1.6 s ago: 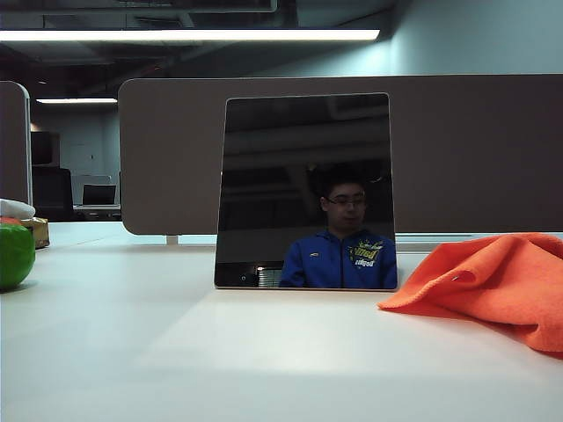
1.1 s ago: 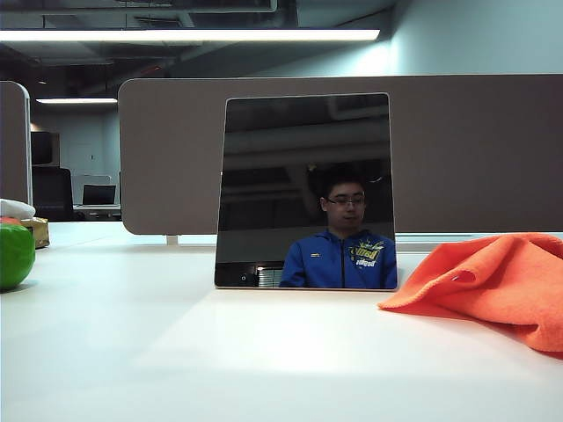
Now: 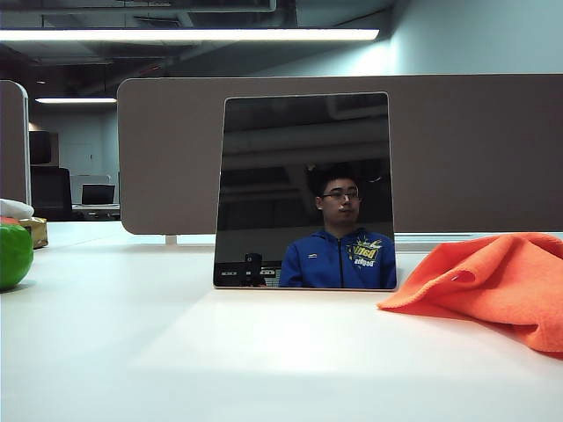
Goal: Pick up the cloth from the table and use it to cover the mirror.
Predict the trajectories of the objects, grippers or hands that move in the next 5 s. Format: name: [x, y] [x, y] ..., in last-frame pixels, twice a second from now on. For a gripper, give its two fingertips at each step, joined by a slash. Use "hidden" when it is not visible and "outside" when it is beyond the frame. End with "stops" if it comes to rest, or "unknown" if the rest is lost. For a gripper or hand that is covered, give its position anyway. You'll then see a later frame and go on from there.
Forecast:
robot's left gripper: outside outside outside [200, 122]/[200, 122] [274, 143]/[275, 144] [363, 182]/[383, 198] [378, 213]/[396, 235] [416, 224]/[436, 249] [439, 246]/[461, 273] [436, 256]/[459, 284] [430, 263]/[454, 291]

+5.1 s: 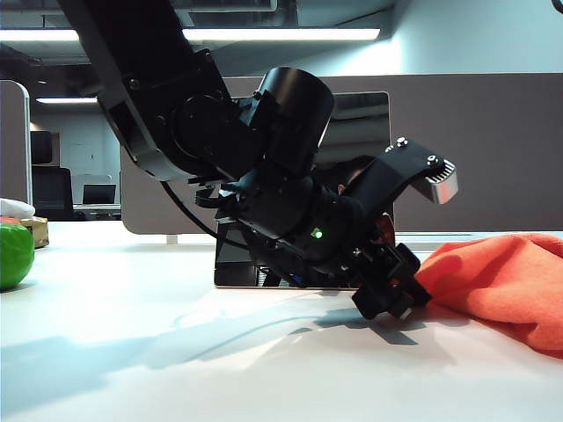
orange cloth: [494, 287] [486, 283] [489, 283] [498, 278] [460, 248] [388, 224] [366, 215] [352, 209] [336, 212] [332, 220] [332, 222]
robot's left gripper: [417, 270]/[441, 297] [391, 288]/[399, 297] [394, 298]/[394, 298] [431, 274]/[431, 274] [389, 161]/[389, 161] [330, 26]/[330, 26] [330, 6]/[330, 6] outside outside outside [302, 1]/[302, 1]
robot's right gripper: outside outside outside [559, 115]/[560, 115] [545, 83]/[546, 83] outside [535, 36]/[561, 46] [534, 77]/[561, 85] [517, 102]/[543, 106] [486, 133]/[512, 134] [437, 183]/[460, 183]

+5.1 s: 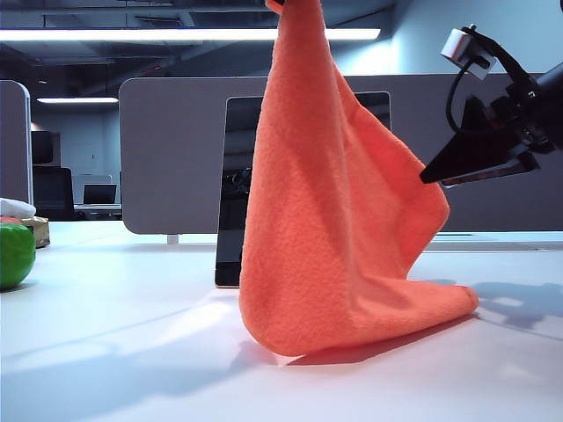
robot's left gripper: [302, 1]/[302, 1] [302, 1]/[302, 1] [302, 1]/[302, 1] outside outside [314, 5]/[314, 6] stops
robot's right gripper: [424, 180]/[445, 183] [434, 180]/[455, 182] [433, 189]/[452, 191] [426, 200]/[441, 206] [418, 203]/[430, 208] [416, 217]/[427, 224] [422, 219]/[423, 220] [418, 212]/[428, 215] [406, 212]/[417, 217] [405, 222]/[407, 224] [406, 220]/[407, 220]

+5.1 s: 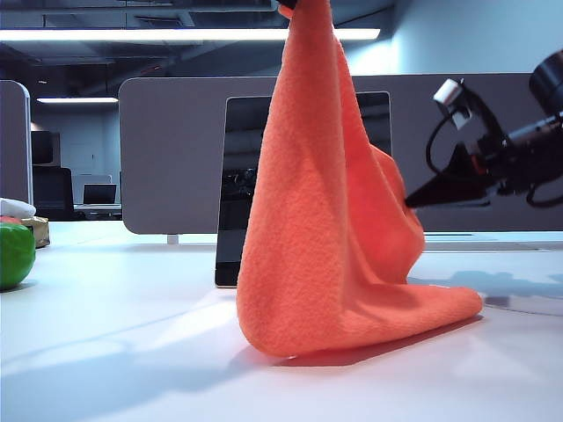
orange cloth: [328, 226] [329, 226] [340, 215] [340, 186] [297, 135] [212, 116] [199, 121] [221, 125] [208, 119] [224, 87] [224, 78]
robot's left gripper: [314, 5]/[314, 5] [315, 5]/[316, 5] [321, 1]/[322, 1] outside outside outside outside outside stops
robot's right gripper: [406, 210]/[406, 210] [412, 201]/[413, 201] [425, 192]/[426, 193] [429, 105]/[429, 105] [433, 33]/[433, 33] outside/[437, 2] [429, 47]/[431, 68] [451, 70]/[448, 94] [461, 64]/[446, 92] [442, 41]/[426, 70] [386, 65]/[371, 88]

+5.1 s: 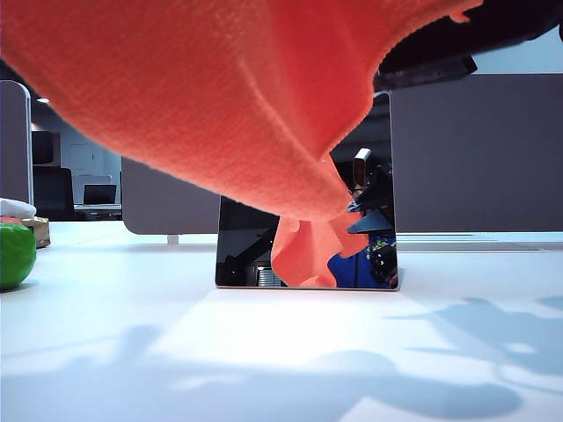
orange cloth: [223, 76] [213, 84] [194, 86] [229, 64] [241, 53] [242, 45] [237, 54] [225, 74] [234, 90] [287, 123] [310, 150]
robot's left gripper: outside outside outside outside outside outside outside outside outside outside [169, 18]/[170, 18]
robot's right gripper: [378, 61]/[365, 84] [375, 37]/[360, 69] outside outside outside outside outside outside outside outside [412, 12]/[413, 12]

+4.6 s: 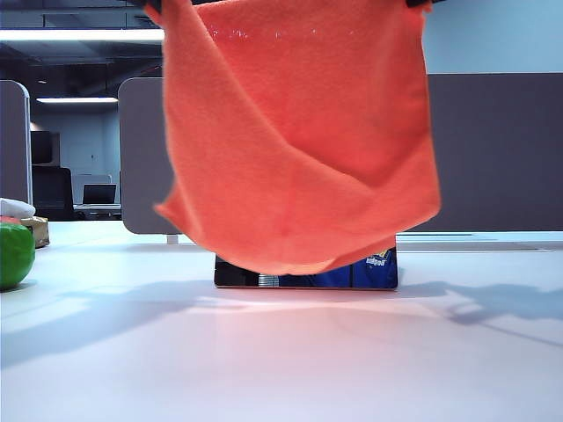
orange cloth: [299, 130] [313, 156] [320, 172] [313, 169] [305, 170] [295, 186] [294, 187] [295, 187] [285, 188] [265, 189] [263, 189]
robot's left gripper: outside [176, 23]/[176, 23] [203, 82]/[203, 82] [200, 71]/[200, 71] [189, 82]/[189, 82] [186, 101]/[186, 101] [185, 103]/[185, 103] [194, 117]/[194, 117] [195, 119]/[196, 119] [179, 125]/[180, 125] [181, 125]/[182, 125]
robot's right gripper: outside [414, 19]/[415, 19] [415, 69]/[416, 69] [416, 60]/[417, 60] [406, 60]/[407, 60] [396, 91]/[397, 91] [395, 92]/[396, 91] [402, 92]/[403, 92] [405, 94]/[407, 94] [415, 103]/[427, 100] [415, 101]/[427, 99]

